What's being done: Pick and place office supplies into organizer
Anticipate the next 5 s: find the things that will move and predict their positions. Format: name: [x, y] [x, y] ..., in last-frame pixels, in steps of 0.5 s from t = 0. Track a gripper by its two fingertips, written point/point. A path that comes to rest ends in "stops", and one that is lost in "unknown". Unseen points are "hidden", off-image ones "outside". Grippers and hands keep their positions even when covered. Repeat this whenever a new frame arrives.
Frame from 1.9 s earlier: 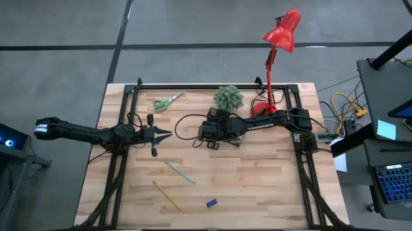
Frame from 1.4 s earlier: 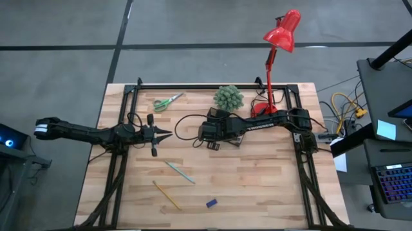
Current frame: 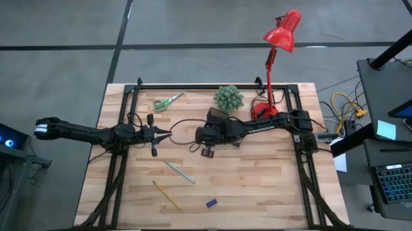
robot's right gripper: [204, 137]/[205, 136] [183, 161]/[183, 160] [192, 161]/[192, 160] [219, 169]/[219, 168] [216, 180]/[213, 175] [213, 195]/[206, 184] [216, 204]/[210, 194] [216, 200]/[212, 190] [214, 205]/[210, 196] stops

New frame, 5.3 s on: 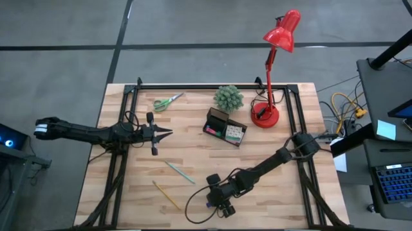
blue eraser: [211, 203] [211, 203] [210, 202] [212, 202] [214, 203] [213, 201] [211, 196] [209, 186] [207, 175] [206, 166] [206, 157]
robot's right gripper: [214, 206]/[211, 199] [215, 206]/[212, 200] [216, 205]/[214, 201] [216, 205]/[215, 202] [217, 205]/[216, 202] [216, 202]/[214, 199] [213, 196]/[211, 194] [211, 186]/[210, 184] [209, 175]/[208, 173] [209, 166]/[208, 163] [208, 159]/[207, 156]

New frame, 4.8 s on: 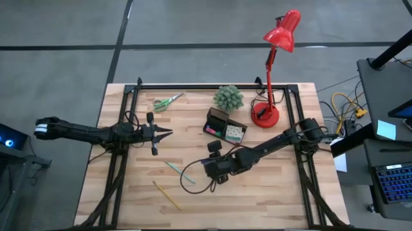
blue eraser: [206, 161] [205, 152] [206, 141] hidden hidden hidden hidden hidden hidden hidden hidden
robot's right gripper: [208, 161]/[207, 159] [207, 154]/[206, 151] [207, 142]/[206, 140] [208, 134]/[207, 132] [208, 129]/[208, 126] [209, 128]/[208, 125] [209, 128]/[209, 125] [211, 128]/[211, 125] stops

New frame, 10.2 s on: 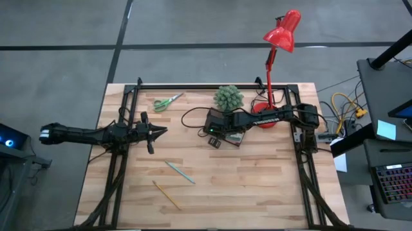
robot's right gripper: [215, 131]/[216, 129] [215, 130]/[216, 128] [215, 130]/[217, 126] [210, 129]/[212, 124] [196, 138]/[196, 134] [224, 131]/[224, 128] [243, 131]/[242, 129] [256, 133]/[256, 131] [255, 137]/[255, 134] stops

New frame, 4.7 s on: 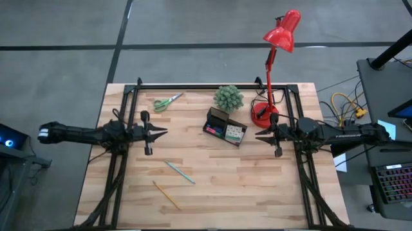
robot's left gripper: [168, 131]/[168, 132] [175, 134]/[175, 141] [186, 139]/[185, 146] [189, 148]/[187, 154] [183, 160]/[182, 166] [180, 168]/[179, 173] stops

